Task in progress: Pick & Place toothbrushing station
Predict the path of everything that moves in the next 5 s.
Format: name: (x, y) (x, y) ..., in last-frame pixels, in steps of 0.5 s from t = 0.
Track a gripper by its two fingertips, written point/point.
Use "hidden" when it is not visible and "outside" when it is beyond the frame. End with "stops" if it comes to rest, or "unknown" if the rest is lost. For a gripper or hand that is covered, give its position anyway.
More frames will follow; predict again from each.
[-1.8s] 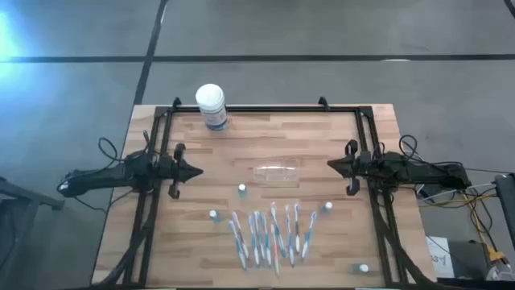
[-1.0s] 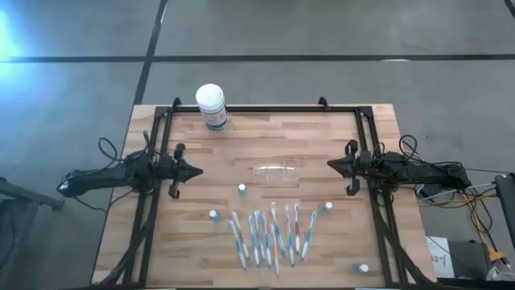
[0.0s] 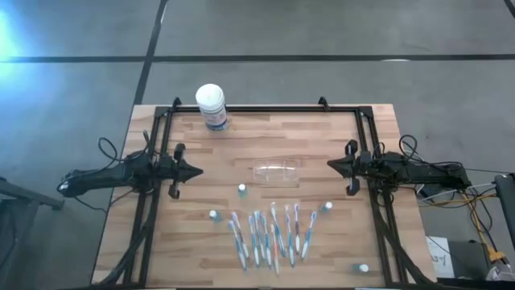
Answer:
robot's left gripper: (202, 172)/(202, 172) (202, 172)/(202, 172) (202, 169)/(202, 169) (196, 156)/(196, 157) (210, 151)/(210, 151) (231, 160)/(231, 161) (240, 174)/(243, 186) (242, 177)/(246, 190) (243, 178)/(246, 191) stops

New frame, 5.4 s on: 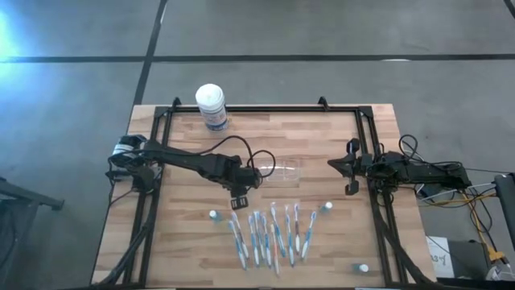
small teal bottle with white cap: hidden hidden (231, 180) (225, 180) (239, 173) (257, 163) hidden hidden hidden hidden hidden
robot's left gripper: (245, 184)/(246, 189) (247, 180)/(247, 185) (225, 172)/(226, 177) (215, 174)/(215, 179) (219, 167)/(220, 172) (252, 155)/(253, 160) (273, 152)/(273, 157) (276, 154)/(275, 159) (274, 155)/(274, 160) (274, 159)/(274, 164) (274, 158)/(274, 166)

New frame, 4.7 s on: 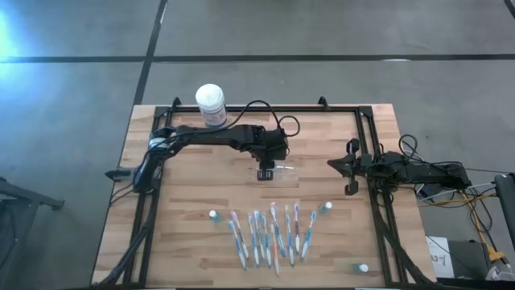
robot's left gripper: (274, 159)/(274, 164) (275, 157)/(275, 166) (274, 149)/(274, 159) (264, 140)/(264, 152) (230, 151)/(230, 152) (219, 160)/(219, 160) (212, 166)/(212, 166) (213, 172)/(213, 172) stops
robot's right gripper: (327, 162)/(327, 162) (327, 162)/(327, 162) (327, 162)/(327, 162) (327, 163)/(327, 163) (327, 163)/(327, 163) (326, 164)/(326, 164) (324, 165)/(324, 165) (322, 166)/(322, 166) (336, 171)/(336, 171) (340, 188)/(340, 186) (333, 204)/(332, 192)

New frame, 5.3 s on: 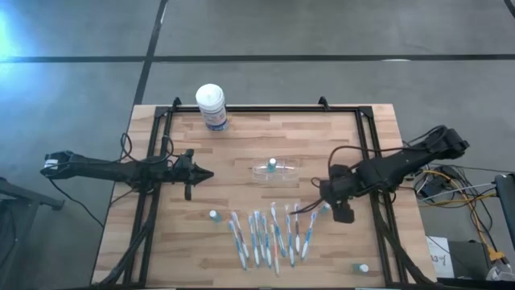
small teal bottle with white cap: (326, 209) hidden hidden hidden hidden hidden (322, 190) (326, 184) (326, 178) (322, 168) (307, 158)
robot's right gripper: (330, 207)/(330, 193) (328, 210)/(328, 198) (328, 212)/(328, 200) (328, 210)/(328, 203) (328, 209)/(328, 205) (322, 204)/(321, 199) (331, 189)/(329, 184) (331, 188)/(330, 184) (332, 180)/(332, 175) (328, 174)/(328, 169) (318, 156)/(319, 151)

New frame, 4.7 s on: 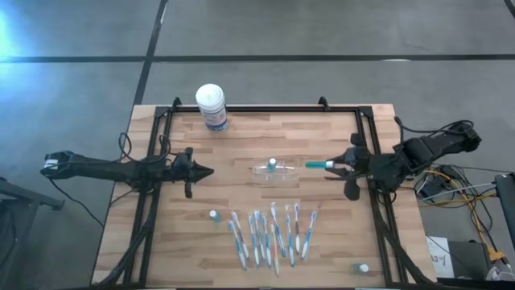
small teal bottle with white cap: (319, 164) (299, 153) hidden hidden hidden hidden hidden hidden hidden hidden (271, 173)
robot's right gripper: (325, 168)/(326, 163) (302, 155)/(303, 150) (279, 161)/(279, 156) (276, 167)/(276, 163) (275, 168)/(275, 163) (274, 169)/(274, 164) (274, 171)/(274, 167) (273, 172)/(273, 168) (271, 174)/(272, 166) (273, 173)/(273, 164) (280, 168)/(280, 158)

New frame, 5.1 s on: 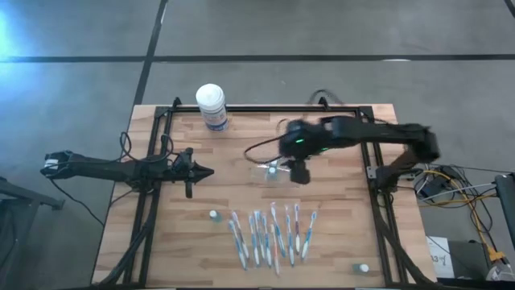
robot's left gripper: (213, 170)/(213, 171) (213, 170)/(213, 171) (213, 169)/(213, 169) (213, 168)/(213, 169) (206, 158)/(206, 158) (207, 151)/(207, 151) (216, 180)/(218, 186) (214, 205)/(217, 217) stops
robot's right gripper: (282, 164)/(282, 154) (322, 155)/(321, 150) (333, 165)/(333, 165) (336, 169)/(336, 169) (331, 172)/(331, 172) stops

